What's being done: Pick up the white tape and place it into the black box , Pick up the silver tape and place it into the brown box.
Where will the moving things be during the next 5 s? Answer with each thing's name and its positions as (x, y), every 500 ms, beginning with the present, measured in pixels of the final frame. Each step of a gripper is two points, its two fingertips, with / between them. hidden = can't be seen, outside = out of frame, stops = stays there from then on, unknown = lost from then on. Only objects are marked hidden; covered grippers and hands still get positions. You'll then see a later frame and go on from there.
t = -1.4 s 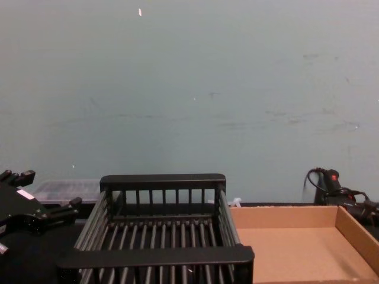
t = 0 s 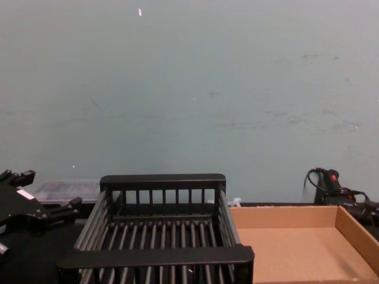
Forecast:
robot's right gripper: (368, 200)/outside (368, 199)/outside outside outside outside outside outside outside outside outside outside

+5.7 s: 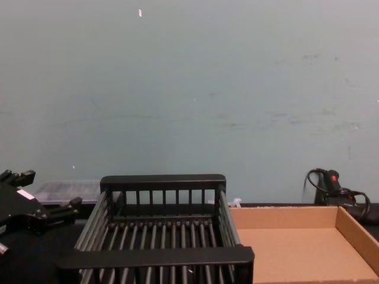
white tape roll: hidden hidden hidden hidden hidden (378, 280) (364, 259) (324, 231) (284, 202) (253, 188) (223, 182)
robot's right gripper: outside outside outside outside outside outside outside (343, 207)/(348, 206) (302, 182)/(307, 180) (271, 166)/(276, 165) (241, 161)/(246, 160)

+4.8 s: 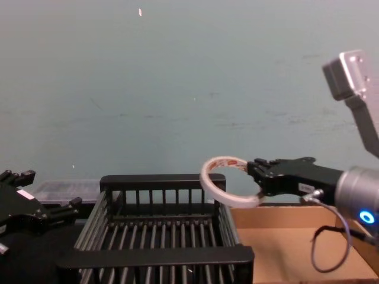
white tape roll: (233, 182) (209, 181) (192, 185) (176, 189) (178, 207) (180, 225) (181, 239) stops
robot's right gripper: (252, 163)/(256, 161) (227, 161)/(231, 160) (206, 164)/(210, 162) (194, 168)/(198, 166) (195, 167)/(199, 165) (187, 169)/(205, 162) (179, 173)/(213, 159) (184, 173)/(220, 159) (201, 172)/(239, 160) (219, 174)/(258, 161) (237, 177)/(278, 163)

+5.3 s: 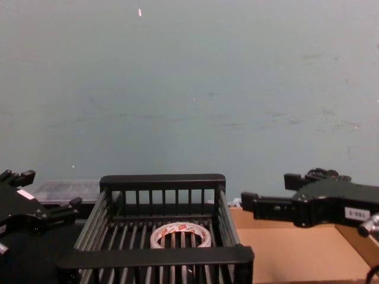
robot's right gripper: (245, 195)/(285, 180) (250, 226)/(289, 207) (249, 270)/(288, 243) outside/(284, 271) outside outside outside stops

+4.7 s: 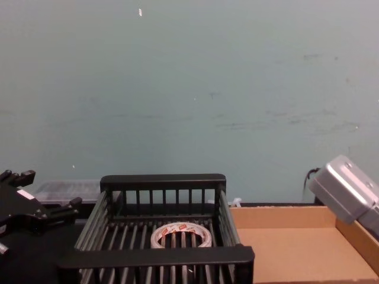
silver tape roll: hidden hidden hidden hidden hidden hidden (241, 282) (247, 258) (262, 230) (283, 215) (296, 213)
robot's right gripper: outside outside outside outside outside outside (245, 273)/(252, 268) (255, 228)/(262, 225) (270, 206)/(277, 204) (293, 192)/(300, 191) (310, 195)/(317, 195)

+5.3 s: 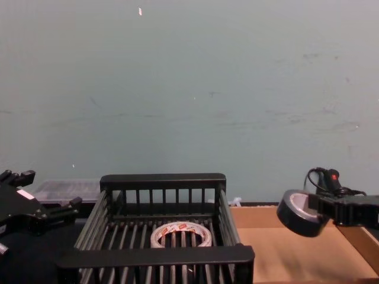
silver tape roll: (303, 214) (298, 217) (295, 225) (295, 234) (301, 244) (304, 250) stops
robot's right gripper: (312, 196)/(319, 196) (307, 201)/(314, 200) (302, 213)/(309, 212) (301, 213)/(309, 212) (290, 214)/(317, 210) (284, 213)/(324, 205) (297, 207)/(340, 199) (292, 207)/(338, 200) (293, 215)/(340, 206) stops

